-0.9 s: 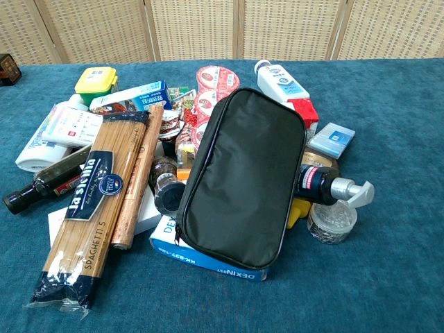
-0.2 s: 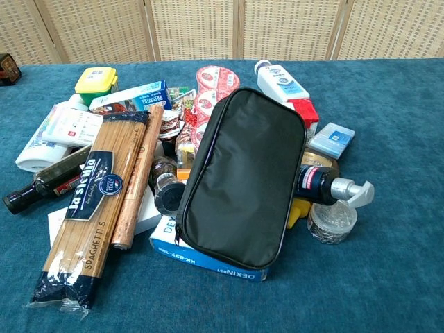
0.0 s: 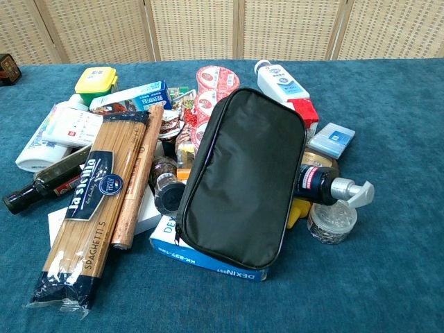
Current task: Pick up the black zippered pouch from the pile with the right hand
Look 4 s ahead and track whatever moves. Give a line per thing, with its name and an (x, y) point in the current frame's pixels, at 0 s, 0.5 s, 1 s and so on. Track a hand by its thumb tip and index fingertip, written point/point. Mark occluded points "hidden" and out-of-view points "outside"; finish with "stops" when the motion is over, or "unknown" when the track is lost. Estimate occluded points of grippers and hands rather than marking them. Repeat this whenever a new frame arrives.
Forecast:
black zippered pouch: (241, 178) (241, 178) (241, 178) (239, 180) (228, 195) (226, 181) (245, 102) (263, 19) (276, 0)
pack of three pink cups: (213, 110) (213, 110) (213, 110) (212, 110) (200, 113) (198, 113) (205, 112) (210, 112) (212, 112)
right robot hand: outside (413, 139)/(375, 66) (344, 155)/(306, 89) (289, 156)/(257, 97) (247, 152)/(216, 106) (235, 127)/(204, 90) outside outside outside

